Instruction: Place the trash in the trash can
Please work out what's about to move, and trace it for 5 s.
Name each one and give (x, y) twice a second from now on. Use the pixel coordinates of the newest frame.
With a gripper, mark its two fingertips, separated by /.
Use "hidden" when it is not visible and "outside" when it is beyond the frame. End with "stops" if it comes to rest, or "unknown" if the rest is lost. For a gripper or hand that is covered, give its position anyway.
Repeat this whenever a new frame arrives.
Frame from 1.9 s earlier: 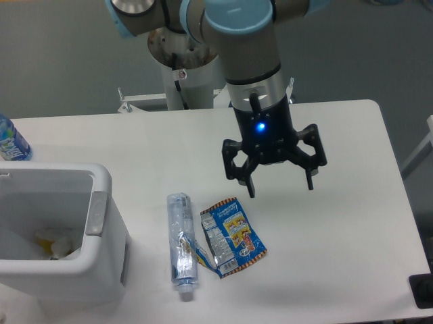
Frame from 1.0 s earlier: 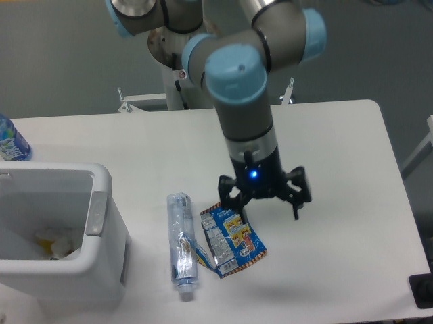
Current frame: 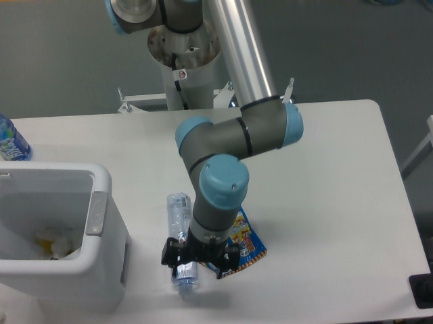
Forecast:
clear plastic bottle: (182, 244) (182, 244) (182, 244) (183, 244) (187, 244) (186, 238) (182, 229) (170, 221) (102, 223) (46, 234) (39, 235)
gripper: (216, 275)/(175, 272) (209, 290)/(169, 289) (206, 293)/(168, 294) (200, 294)/(179, 295) (199, 294)/(184, 295) (224, 303)/(205, 304) (281, 277)/(255, 281) (214, 256)/(186, 259) (123, 251)/(91, 252) (59, 272)/(21, 269) (40, 272)/outside

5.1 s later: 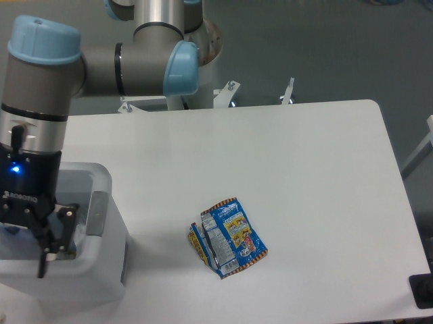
gripper: (42, 270)/outside (150, 270)/(87, 270) (254, 249)/(202, 256) (281, 240)/(234, 246) (288, 237)/(245, 241) (273, 231)/(236, 225) (254, 234)/(219, 226) (247, 237)/(212, 230) (244, 239)/(210, 231) (244, 238)/(210, 231) (239, 238)/(214, 233)

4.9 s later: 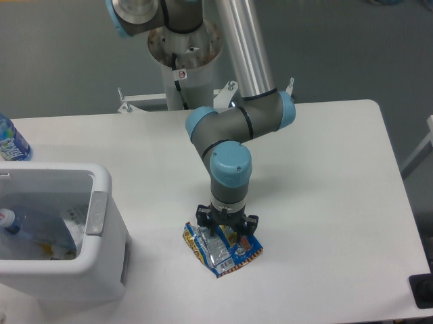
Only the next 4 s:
blue snack wrapper: (223, 239) (222, 238) (221, 242) (220, 252) (203, 265) (132, 252) (30, 224) (32, 227) (51, 231)
gripper: (239, 238)/(214, 233) (232, 237)/(218, 234) (231, 236)/(220, 234) (224, 249)/(220, 249) (228, 279)/(223, 279) (139, 234)/(132, 233) (28, 218)/(21, 217) (49, 220)/(7, 207) (76, 213)/(17, 197)

